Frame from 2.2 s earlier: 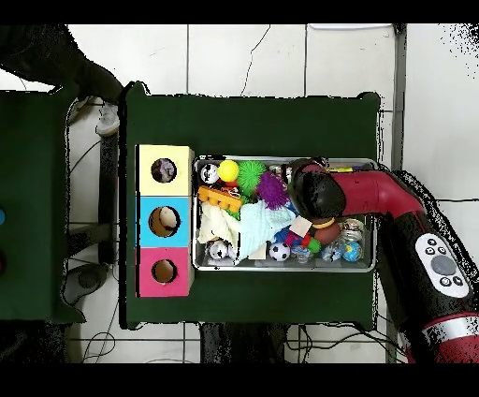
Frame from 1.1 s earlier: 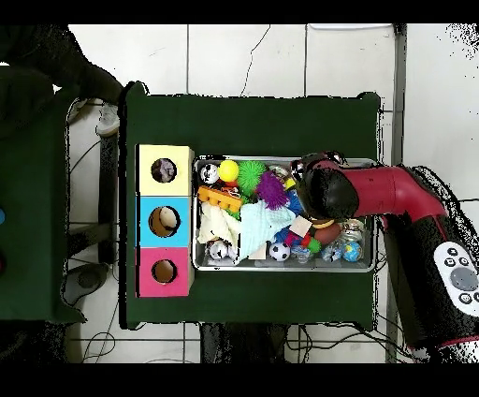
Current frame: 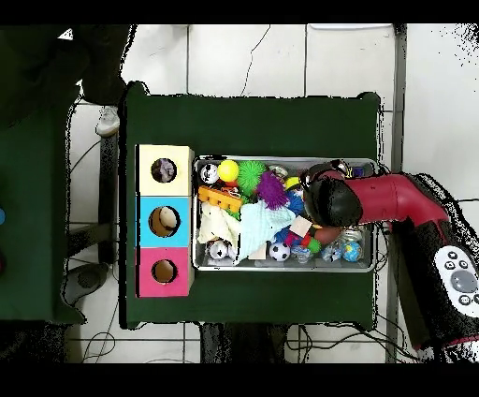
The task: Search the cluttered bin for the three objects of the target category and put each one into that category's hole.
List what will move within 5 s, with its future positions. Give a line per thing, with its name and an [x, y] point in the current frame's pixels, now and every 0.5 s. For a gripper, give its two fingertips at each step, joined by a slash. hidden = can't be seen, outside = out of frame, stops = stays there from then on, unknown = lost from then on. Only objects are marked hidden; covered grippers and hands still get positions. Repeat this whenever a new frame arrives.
robot gripper: [302, 184]/[329, 181] [289, 190]/[314, 182] [285, 191]/[310, 183] [295, 197]/[320, 191] [297, 198]/[323, 192] [300, 199]/[325, 193] [302, 201]/[327, 196] [302, 201]/[327, 196] [302, 200]/[327, 195] [301, 198]/[327, 193] [299, 195]/[325, 190]

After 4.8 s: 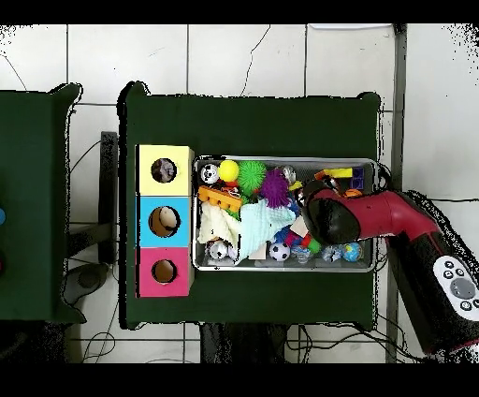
robot gripper: [301, 197]/[326, 192] [298, 193]/[324, 187] [276, 188]/[303, 182] [256, 186]/[284, 178] [242, 188]/[271, 178] [234, 191]/[263, 180] [219, 198]/[248, 187] [201, 209]/[228, 195] [193, 221]/[213, 202] [187, 230]/[199, 207] [180, 231]/[185, 204]

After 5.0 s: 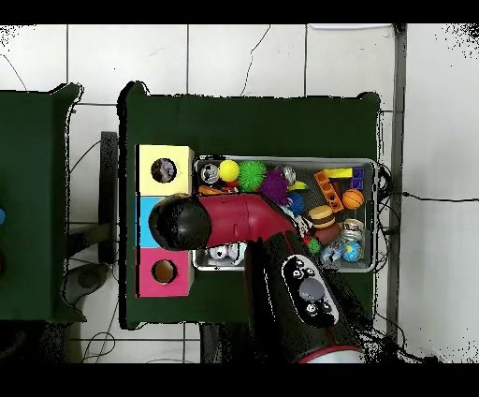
robot gripper: [180, 231]/[185, 204] [174, 228]/[175, 201] [169, 225]/[170, 198] [161, 213]/[163, 186] [153, 196]/[161, 172] [149, 182]/[166, 163] [148, 174]/[171, 161] [149, 169]/[174, 160] [164, 168]/[190, 159] [182, 172]/[208, 163] [187, 181]/[212, 172]

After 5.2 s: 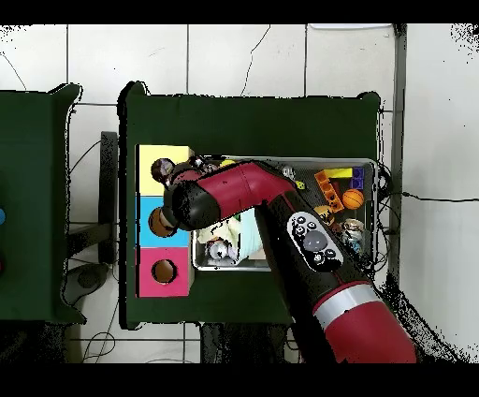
robot gripper: [185, 185]/[210, 175] [161, 188]/[187, 178] [138, 193]/[163, 182] [147, 186]/[172, 176] [177, 177]/[203, 167] [186, 171]/[211, 162] [189, 171]/[214, 162] [196, 172]/[222, 163] [205, 173]/[231, 165] stops

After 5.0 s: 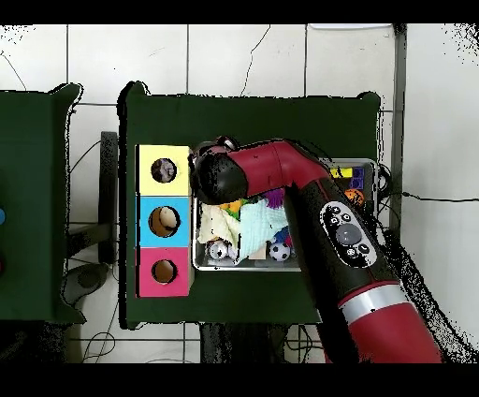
crumpled colorful paper ball: hidden hidden hidden hidden [216, 174] [216, 175] [218, 176] [218, 175] [216, 168] [210, 163] [201, 158]
robot gripper: [209, 174]/[234, 166] [208, 173]/[233, 165] [206, 172]/[231, 164] [205, 173]/[231, 166] [204, 175]/[228, 169] [204, 177]/[228, 172] [210, 178]/[226, 173] [211, 178]/[225, 172] [210, 170]/[224, 165] [203, 165]/[218, 160] [195, 161]/[209, 156]

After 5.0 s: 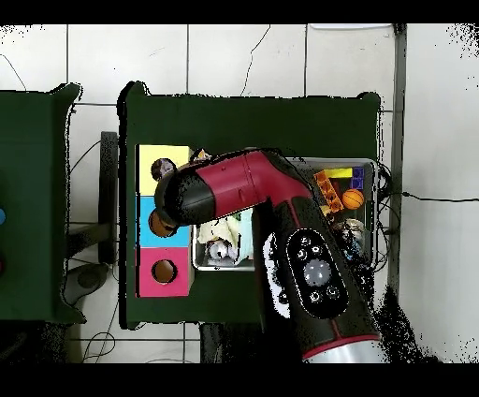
crumpled colorful paper ball: [201, 158] [184, 148] [162, 146] [160, 149] [160, 148] [160, 148] [159, 150] [160, 150] [166, 149] stops
robot gripper: [195, 161]/[209, 156] [177, 151]/[192, 145] [156, 149]/[170, 144] [153, 152]/[167, 147] [153, 151]/[167, 146] [153, 151]/[168, 145] [152, 153]/[167, 147] [153, 154]/[167, 147] [160, 154]/[173, 146] stops

